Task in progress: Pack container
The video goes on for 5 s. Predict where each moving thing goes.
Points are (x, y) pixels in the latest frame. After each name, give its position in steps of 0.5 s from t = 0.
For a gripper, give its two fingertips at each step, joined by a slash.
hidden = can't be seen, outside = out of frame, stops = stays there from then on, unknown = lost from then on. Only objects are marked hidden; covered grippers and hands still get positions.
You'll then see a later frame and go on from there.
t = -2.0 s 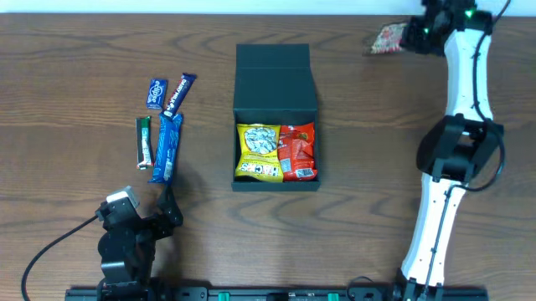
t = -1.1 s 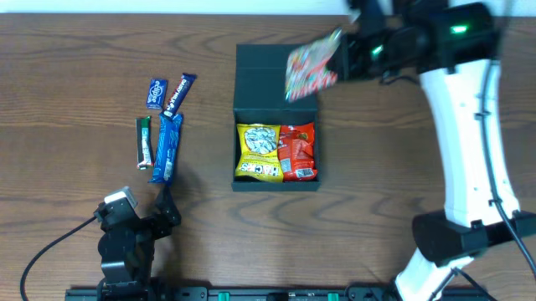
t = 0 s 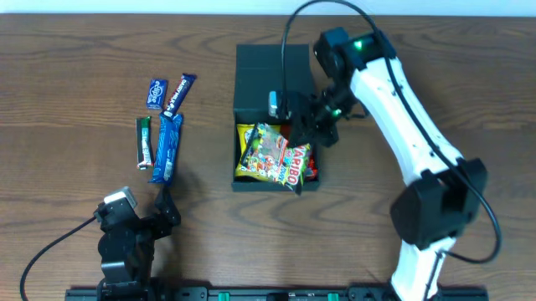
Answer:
Haribo candy bag: (277, 157) (277, 157) (274, 157) (269, 157) (266, 155) (267, 153) stops
robot's right gripper: (290, 146)/(290, 146) (289, 146)/(289, 146) (284, 145)/(284, 145) (279, 144)/(279, 144) (273, 143)/(273, 143) (271, 147)/(264, 122) (263, 93)/(264, 82) (273, 112)/(273, 112) (280, 131)/(280, 131) (279, 133)/(279, 133) (288, 80)/(288, 80)

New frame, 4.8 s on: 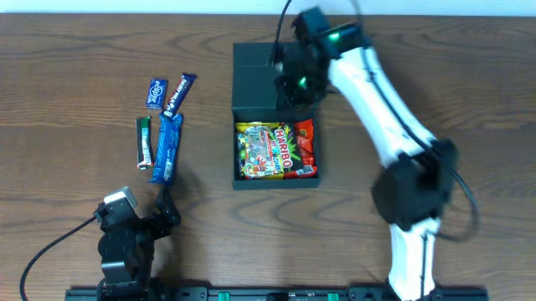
long blue cookie pack: (167, 149) (167, 149) (167, 149) (167, 149) (167, 149) (167, 149) (167, 149) (167, 149) (171, 142) (190, 105) (282, 115)
robot's left gripper: (128, 195)/(166, 184) (142, 184)/(180, 180) (125, 156)/(168, 152) (135, 136)/(174, 131) (147, 136)/(183, 133) (157, 139)/(184, 140) (160, 140)/(182, 141) (164, 143)/(179, 144) (165, 141)/(178, 142) (179, 95)/(193, 96) (280, 107)/(295, 105)
robot's right gripper: (278, 104)/(278, 104) (306, 99)/(337, 81) (358, 80)/(411, 58) (375, 36)/(430, 20) (393, 35)/(447, 24) (392, 40)/(445, 29) (392, 40)/(445, 29) (392, 40)/(445, 29) (392, 38)/(445, 27) (406, 28)/(460, 21) (470, 34)/(526, 42)

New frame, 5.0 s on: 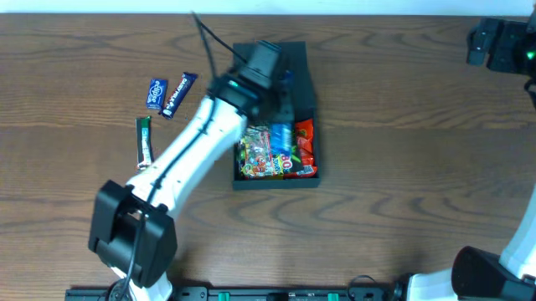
long blue cookie pack: (282, 115) (303, 143) stops
robot's left gripper: (280, 107)/(295, 105) (309, 132)/(324, 131) (302, 135)/(317, 133) (303, 138)/(326, 137) (297, 131)/(322, 130) (307, 153)/(308, 153) (313, 158)/(313, 159) (312, 163)/(312, 164) (312, 167)/(313, 168) (305, 119)/(306, 120) (179, 82)/(180, 82)

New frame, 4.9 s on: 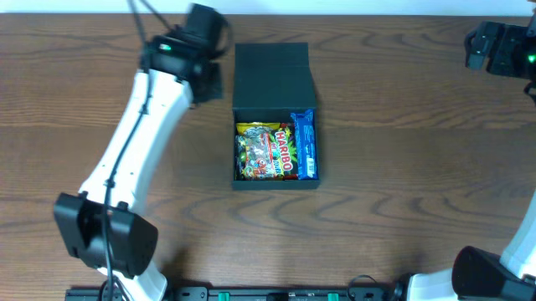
robot's left gripper: (195, 84)/(195, 84) (164, 69)/(164, 69) (181, 72)/(185, 74) (168, 77)/(190, 86) (175, 81)/(195, 89) (177, 87)/(196, 95) (174, 87)/(193, 95) (176, 88)/(193, 95) (180, 90)/(190, 94) (182, 91)/(188, 93) (181, 81)/(187, 82)
robot's right gripper: (467, 38)/(521, 47) (467, 38)/(521, 47) (462, 50)/(515, 60) (458, 60)/(510, 70) stops

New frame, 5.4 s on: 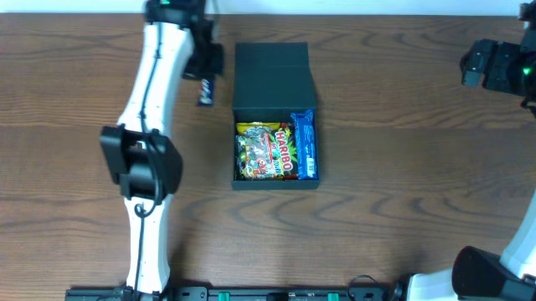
Dairy Milk chocolate bar: (208, 78) (293, 125) (298, 148) (292, 151) (286, 153) stops
robot's left gripper: (215, 79)/(221, 79) (295, 121)/(301, 122) (299, 139)/(305, 140) (291, 142)/(297, 143) (284, 140)/(304, 142) (280, 111)/(302, 113) (116, 94)/(144, 89) (91, 163)/(133, 153) (127, 162)/(162, 156) (130, 166)/(162, 161) (127, 154)/(159, 148)
robot's right gripper: (463, 61)/(517, 72) (499, 63)/outside (511, 63)/outside (509, 62)/outside (509, 62)/outside (509, 62)/outside (509, 61)/outside (508, 56)/outside (505, 61)/outside stops

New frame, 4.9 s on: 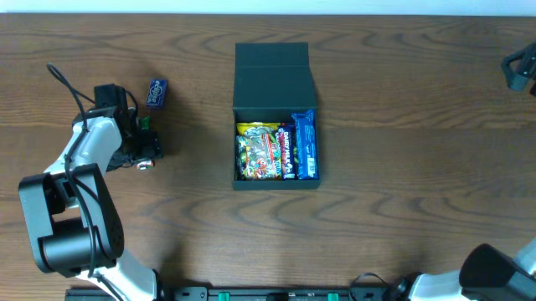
green and white snack bar: (144, 142) (144, 142) (144, 142) (144, 142) (144, 142) (137, 131) (196, 111) (274, 134) (276, 144) (276, 148) (276, 150)
robot's left gripper: (126, 157)/(158, 150) (130, 151)/(158, 147) (135, 153)/(157, 150) (139, 152)/(153, 150) (142, 152)/(151, 151) (137, 138)/(146, 136) (216, 90)/(225, 90) (268, 138)/(277, 138) (271, 146)/(280, 146) (275, 151)/(284, 151) (268, 156)/(291, 156)

